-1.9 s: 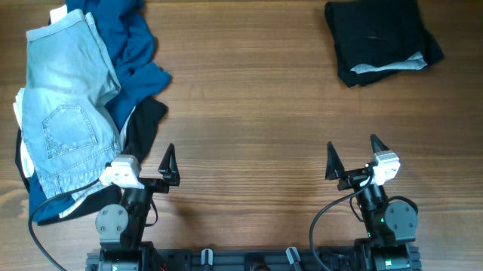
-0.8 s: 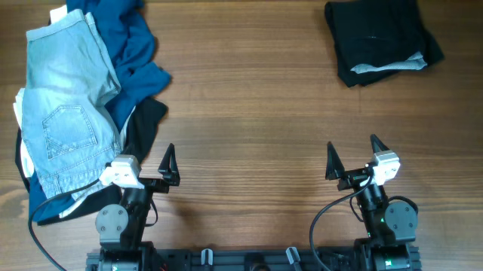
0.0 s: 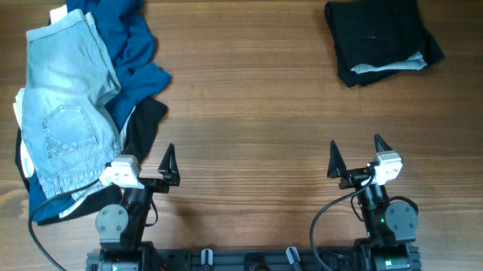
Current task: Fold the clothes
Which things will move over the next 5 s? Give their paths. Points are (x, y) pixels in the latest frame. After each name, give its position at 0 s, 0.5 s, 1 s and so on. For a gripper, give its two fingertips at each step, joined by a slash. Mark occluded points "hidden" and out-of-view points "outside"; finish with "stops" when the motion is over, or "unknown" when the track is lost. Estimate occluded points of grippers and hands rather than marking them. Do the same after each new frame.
light blue denim shorts: (69, 105) (69, 105) (69, 105) (69, 105) (69, 105) (103, 96) (152, 93) (230, 127) (260, 134) (249, 114) (248, 113)
robot's left gripper: (134, 143)/(171, 145) (129, 141)/(168, 144) (105, 123)/(148, 112) (107, 110)/(143, 95) (89, 118)/(120, 102) (103, 116)/(103, 116) (177, 75)/(177, 74) (238, 87)/(238, 87) (256, 98)/(256, 98) (231, 78)/(253, 76) (192, 107)/(232, 111)
robot's right gripper: (334, 142)/(374, 137) (340, 137)/(384, 130) (322, 89)/(364, 75) (301, 72)/(335, 66) (297, 75)/(327, 71) (298, 75)/(326, 71) (300, 71)/(326, 69) (333, 74)/(359, 81) (344, 79)/(370, 90) stops

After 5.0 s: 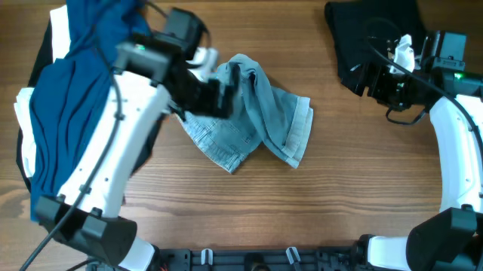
light blue denim shorts: (248, 113) (246, 111) (248, 107) (259, 92) (265, 82) (264, 74) (261, 75) (298, 81) (302, 124) (288, 149) (263, 152)
robot's left gripper: (192, 107)/(232, 111) (222, 164)/(251, 180) (229, 163)/(230, 163) (238, 85)/(239, 86) (233, 49)/(234, 49) (226, 28)/(227, 28) (222, 32)/(223, 32) (214, 39)/(215, 40) (220, 99)/(222, 100) (202, 128)/(204, 128) (142, 123)/(144, 123)
robot's right gripper: (344, 80)/(370, 91) (345, 81)/(371, 91) (345, 81)/(371, 91) (341, 92)/(367, 101) (293, 101)/(316, 98) (239, 90)/(264, 87) (270, 73)/(270, 73) (354, 72)/(354, 72) (376, 119)/(376, 119) (400, 158)/(401, 158) (389, 127)/(390, 127)

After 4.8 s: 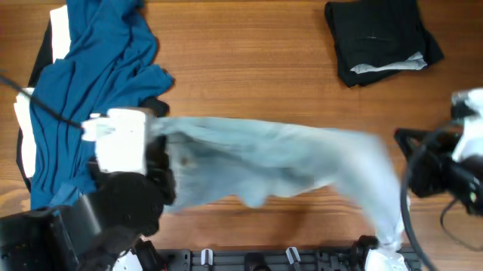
light blue denim shorts: (279, 164) (239, 134) (221, 100) (228, 75) (226, 74) (228, 71) (244, 87) (261, 122) (248, 112) (239, 105) (239, 104)
robot's left gripper: (162, 134)/(163, 134) (176, 104)/(177, 104) (177, 18)/(179, 18) outside outside (165, 3)/(166, 3) (155, 46)/(156, 46) (155, 104)/(156, 104) (178, 60)/(179, 60) (161, 42)/(186, 32) (160, 69)/(195, 61)
robot's right gripper: (395, 136)/(395, 136) (389, 128)/(390, 128) (367, 111)/(387, 104) (274, 93)/(293, 82) (193, 104)/(215, 98) (234, 110)/(235, 110) (370, 97)/(371, 97) (417, 122)/(417, 122) (333, 58)/(333, 58) (287, 17)/(312, 12) (291, 66)/(321, 70)

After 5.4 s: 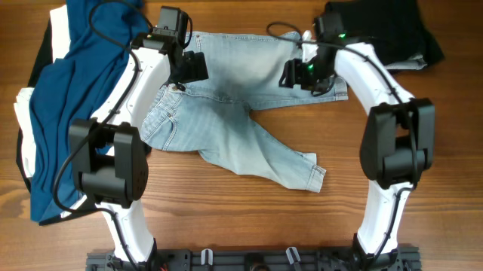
light blue denim shorts: (239, 104) (239, 104) (239, 104) (239, 103) (239, 103) (239, 103) (240, 103) (243, 98) stops
robot's left gripper: (166, 79)/(200, 73) (168, 77)/(202, 70) (166, 79)/(200, 72) (136, 108)/(176, 99) (123, 95)/(166, 85) (126, 100)/(169, 89) (126, 100)/(168, 90) (126, 100)/(168, 90) (127, 96)/(169, 86) stops
robot's right gripper: (281, 81)/(302, 84) (297, 55)/(315, 57) (324, 50)/(352, 57) (307, 111)/(339, 119) (311, 174)/(333, 187) (306, 172)/(323, 182) (312, 178)/(313, 178) (327, 129)/(328, 129) (330, 103)/(357, 116) (322, 146)/(343, 154) (333, 151)/(335, 151)

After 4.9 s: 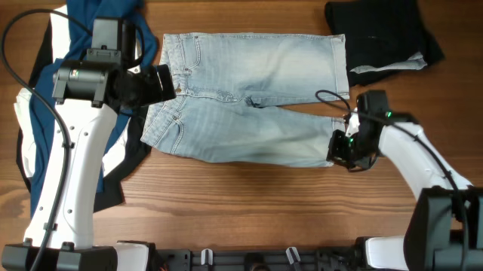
light blue denim shorts: (246, 98) (248, 99) (248, 99) (248, 99) (248, 99) (248, 99) (248, 99) (248, 103) (245, 108) (246, 113) (246, 117)
robot's left gripper: (127, 96)/(169, 86) (127, 96)/(169, 86) (131, 107)/(171, 97) (161, 151)/(180, 128) (153, 146)/(162, 126) (157, 134)/(158, 134) (157, 135)/(158, 134) (151, 146)/(151, 146) (150, 180)/(150, 180) (147, 143)/(147, 143) (145, 116)/(145, 116)
robot's right gripper: (331, 158)/(332, 158) (323, 121)/(356, 135) (324, 144)/(350, 155) (327, 135)/(340, 146) (316, 138)/(330, 147) (325, 158)/(335, 168) (329, 161)/(338, 170) (341, 149)/(342, 150) (377, 147)/(378, 148) (358, 105)/(359, 105) (334, 74)/(334, 75)

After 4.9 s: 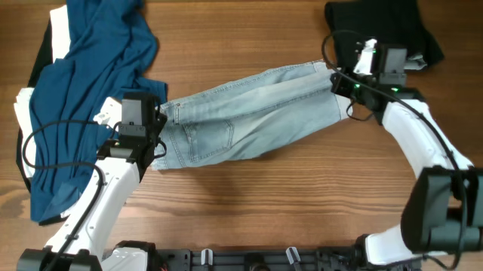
robot's left gripper: (147, 119)/(147, 118) (144, 115)/(150, 105) (140, 129)/(166, 106) (147, 158)/(176, 139) (147, 155)/(178, 138) (149, 145)/(177, 134) (142, 143)/(171, 130) (127, 144)/(153, 127) (139, 136)/(165, 124) (145, 141)/(173, 132) (169, 132)/(174, 131)
robot's right gripper: (335, 75)/(336, 75) (325, 61)/(331, 62) (315, 74)/(347, 80) (311, 95)/(338, 95) (324, 116)/(348, 127) stops

